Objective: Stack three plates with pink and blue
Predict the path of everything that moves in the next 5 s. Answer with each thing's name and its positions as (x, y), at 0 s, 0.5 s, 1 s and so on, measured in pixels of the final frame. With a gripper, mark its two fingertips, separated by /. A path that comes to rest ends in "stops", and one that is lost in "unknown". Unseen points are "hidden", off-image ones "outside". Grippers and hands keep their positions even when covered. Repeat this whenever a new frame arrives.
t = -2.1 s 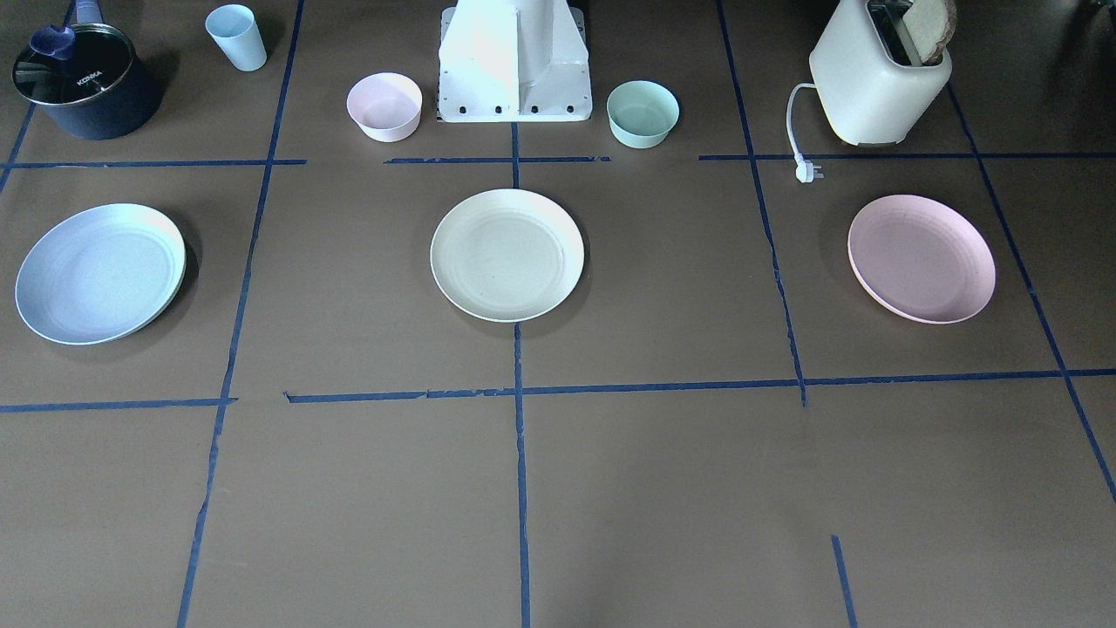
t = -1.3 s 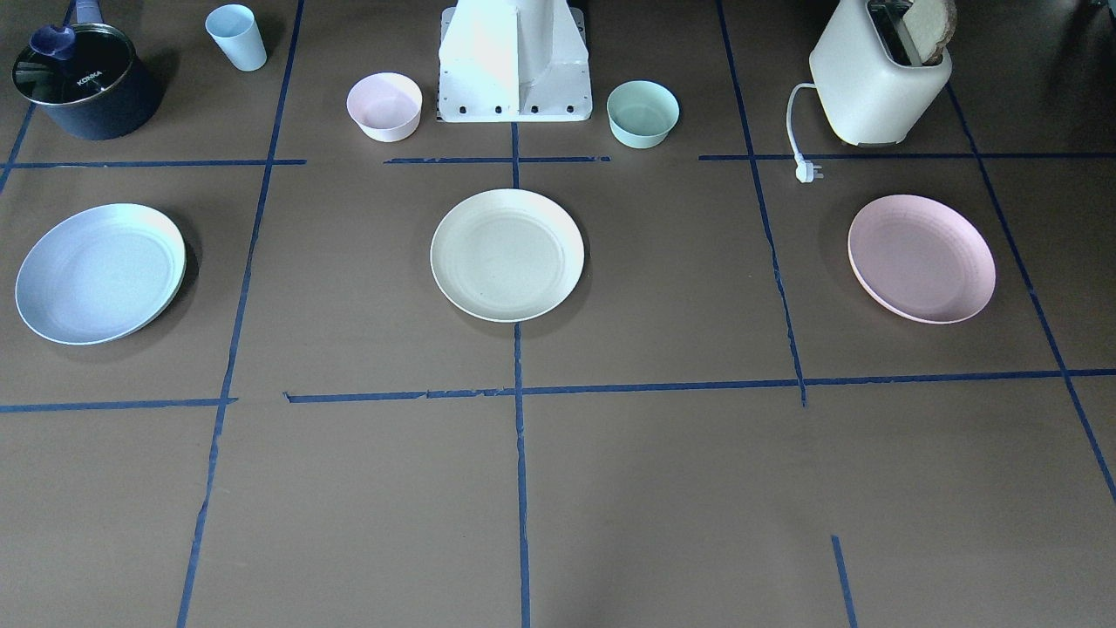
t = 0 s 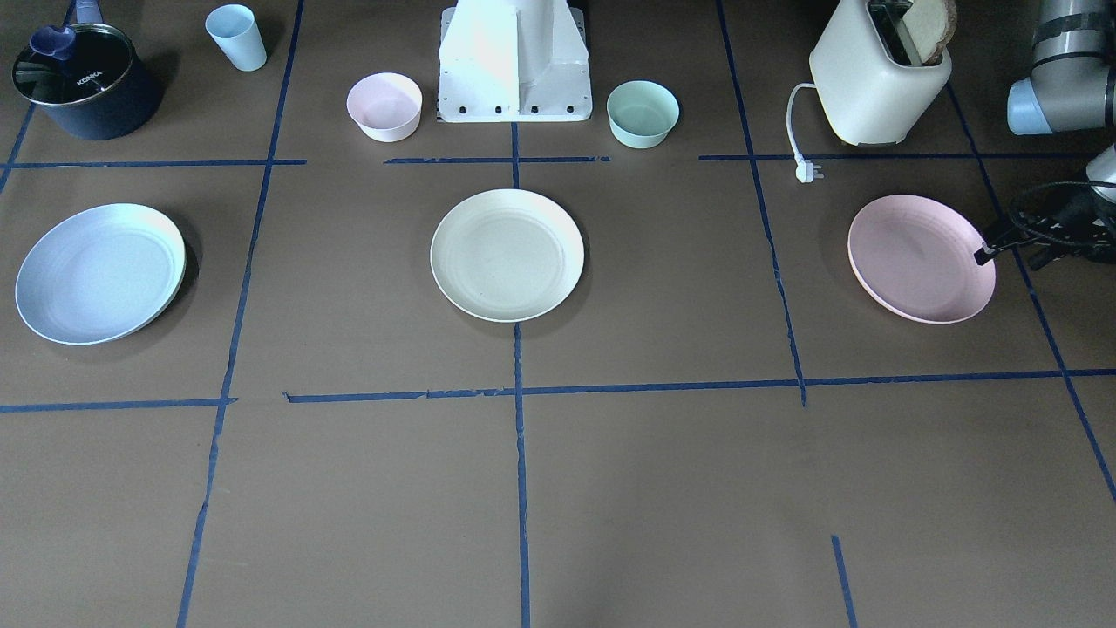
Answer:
pink plate: (921, 258) (915, 258) (910, 258) (857, 261) (736, 258) (585, 253) (554, 252) (529, 252) (504, 251) stops
robot's left gripper: (1025, 268)/(975, 262) (1000, 269)/(955, 264) (972, 268)/(967, 267) (928, 258)/(925, 257) (803, 268)/(801, 268) (660, 251)/(658, 250) (593, 227)/(591, 227) (578, 230)/(576, 230) (581, 240)/(569, 240) (693, 254)/(636, 244) (939, 256)/(873, 235)

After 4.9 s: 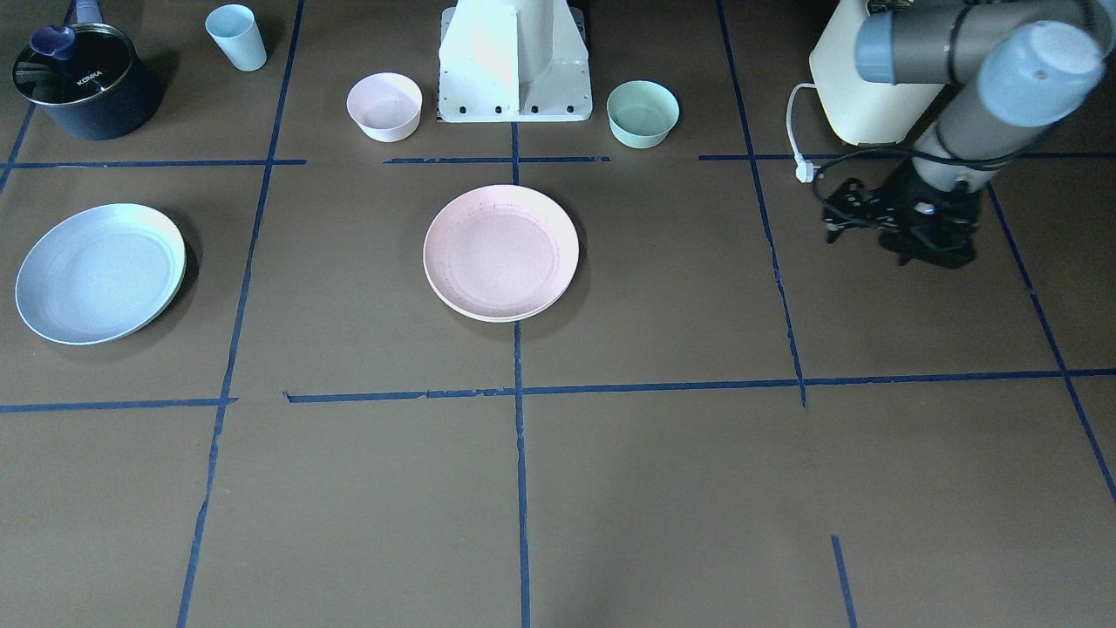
light blue plate: (99, 274) (99, 274) (99, 274) (99, 274) (101, 274) (103, 274) (134, 273) (209, 271) (339, 262) (488, 251) (493, 251)
robot's left gripper: (889, 261)/(825, 241) outside/(1067, 182) outside stops
robot's right gripper: outside outside outside (26, 262)/outside (54, 269)/(9, 272) (53, 275)/(31, 277) (53, 273)/(49, 274) (118, 264)/(115, 264) (293, 255)/(291, 255) (415, 238)/(412, 238) (442, 232)/(426, 232)

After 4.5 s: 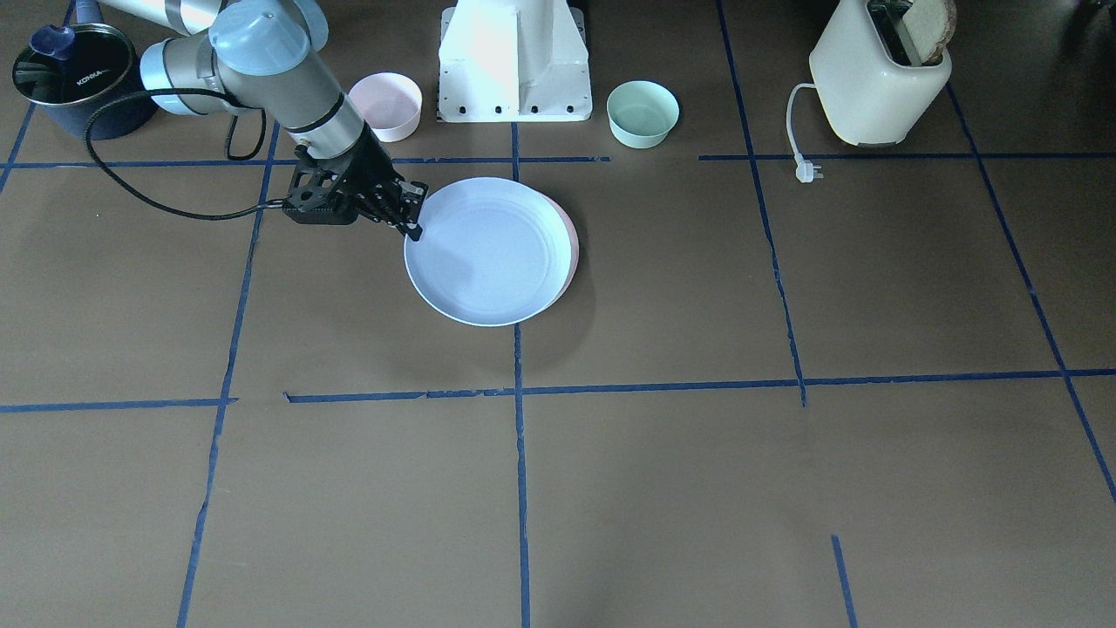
robot's right gripper: (414, 239)/(412, 239) (441, 232)/(427, 232) (424, 245)/(374, 243) (253, 303)/(185, 305) outside outside outside stops

